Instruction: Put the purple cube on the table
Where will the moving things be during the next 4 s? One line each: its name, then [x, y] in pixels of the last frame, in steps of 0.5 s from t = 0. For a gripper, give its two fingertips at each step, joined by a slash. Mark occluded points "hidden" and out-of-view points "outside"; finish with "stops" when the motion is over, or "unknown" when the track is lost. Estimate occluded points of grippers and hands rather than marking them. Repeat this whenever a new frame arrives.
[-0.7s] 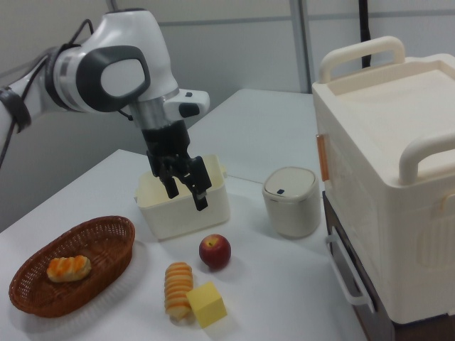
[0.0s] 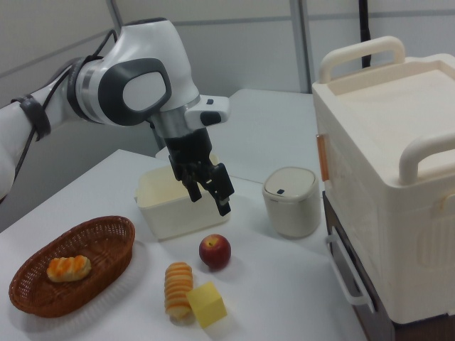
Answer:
purple cube: hidden hidden hidden hidden hidden hidden hidden [253, 281] [248, 289]
gripper: [226, 214]/[199, 201] [260, 233]/[228, 218] [309, 286]/[273, 263] outside/[289, 328] outside outside outside [278, 298]/[257, 288] [260, 264]/[231, 249]

